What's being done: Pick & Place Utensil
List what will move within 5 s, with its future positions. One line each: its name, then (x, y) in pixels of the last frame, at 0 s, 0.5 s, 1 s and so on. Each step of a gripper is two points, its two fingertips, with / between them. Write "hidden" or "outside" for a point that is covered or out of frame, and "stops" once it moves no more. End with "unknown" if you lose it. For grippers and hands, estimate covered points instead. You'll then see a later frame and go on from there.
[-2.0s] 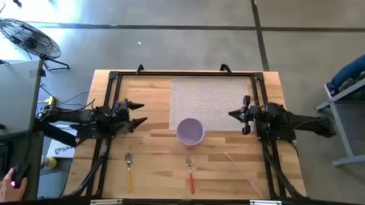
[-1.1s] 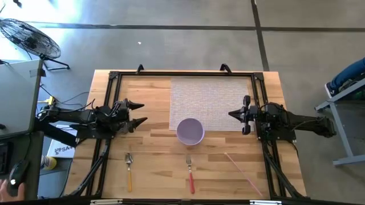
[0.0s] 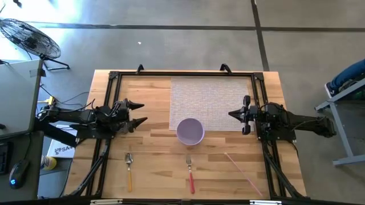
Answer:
robot's right gripper: (228, 114)/(228, 113) (228, 114)/(228, 113) (228, 114)/(228, 113) (233, 106)/(233, 106) (235, 108)/(235, 107) (223, 117)/(223, 114) (196, 133)/(195, 126) (185, 149)/(185, 142) (187, 149)/(187, 142) (189, 149)/(189, 145) (190, 148)/(190, 145)

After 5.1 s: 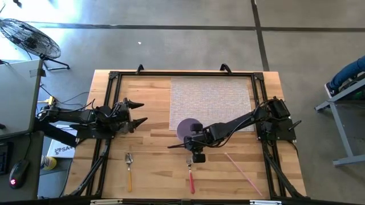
purple bowl: (190, 132) (190, 132) (191, 129) (198, 117) (206, 99) (211, 94) stops
robot's left gripper: (144, 105)/(148, 118) (144, 105)/(148, 118) (144, 105)/(148, 118) (144, 105)/(148, 118) (144, 105)/(148, 118) (144, 105)/(148, 118) (144, 105)/(148, 118) (144, 105)/(148, 118) (144, 105)/(148, 118) (144, 105)/(148, 118) (147, 113)/(146, 127)
robot's right gripper: (190, 148)/(190, 145) (189, 146)/(189, 146) (190, 146)/(190, 146) (196, 130)/(196, 129) (201, 107)/(201, 107) (204, 103)/(204, 103) (206, 105)/(207, 105) (208, 104)/(208, 103) (206, 105)/(208, 100) (182, 124)/(184, 117) (181, 144)/(181, 136)

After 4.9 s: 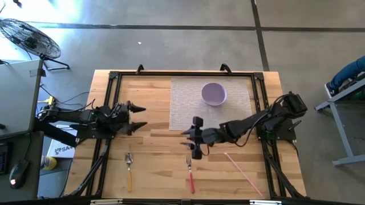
clear glass: (121, 125) (121, 125) (121, 125) (121, 125) (121, 125) (121, 125) (121, 125) (122, 126) (122, 127) (131, 128) (143, 127)
robot's left gripper: (146, 110)/(147, 123) (143, 105)/(140, 120) (137, 98)/(140, 111) (123, 111)/(129, 124) (118, 116)/(125, 129) (118, 116)/(126, 128) (117, 119)/(126, 130) (119, 122)/(128, 133) (119, 122)/(128, 134) (135, 126)/(141, 139) (151, 129)/(154, 142)

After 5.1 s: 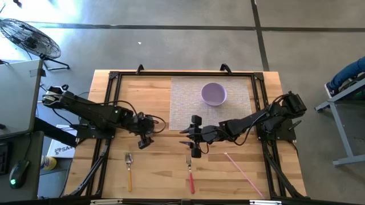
robot's left gripper: (151, 127)/(154, 141) (141, 130)/(145, 144) (136, 143)/(140, 158) (139, 142)/(144, 156) (137, 132)/(144, 144) (138, 131)/(146, 143) (142, 129)/(149, 141) (145, 127)/(151, 139) (147, 125)/(153, 138) stops

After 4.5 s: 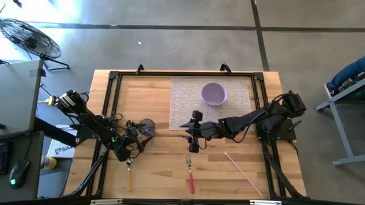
clear glass: (147, 128) (148, 127) (150, 126) (155, 130) (165, 135) (169, 135) (172, 133) (172, 131) (172, 130) (172, 130) (173, 127)
robot's left gripper: (147, 125)/(153, 137) (147, 123)/(154, 135) (150, 123)/(156, 134) (156, 127)/(161, 140) (166, 132)/(170, 147) (172, 129)/(175, 143) (171, 127)/(175, 141) (171, 125)/(175, 140) (171, 125)/(175, 140) (172, 126)/(175, 141) (169, 123)/(173, 139)
robot's right gripper: (179, 136)/(179, 128) (178, 139)/(178, 130) (176, 138)/(176, 130) (175, 140)/(175, 132) (173, 145)/(172, 133) (172, 147)/(171, 134) (171, 147)/(170, 133) (170, 148)/(169, 132) (168, 145)/(167, 129) (167, 143)/(167, 129) (169, 140)/(169, 126)

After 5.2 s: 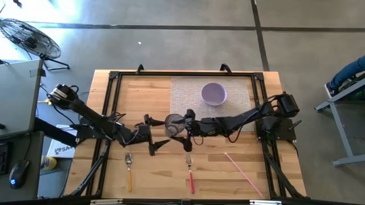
clear glass: (175, 125) (201, 98) (225, 79) (240, 75) (246, 79) (249, 80) (247, 80) (245, 80) stops
robot's left gripper: (167, 124)/(170, 140) (155, 126)/(158, 142) stops
robot's right gripper: (170, 136)/(172, 123) (192, 107)/(200, 97) (221, 83)/(234, 81) (232, 81)/(244, 81) (236, 82)/(247, 85) (239, 82)/(250, 86) (236, 79)/(247, 83) (235, 81)/(246, 84) (234, 83)/(246, 86) (236, 87)/(248, 89) (235, 89)/(248, 91)

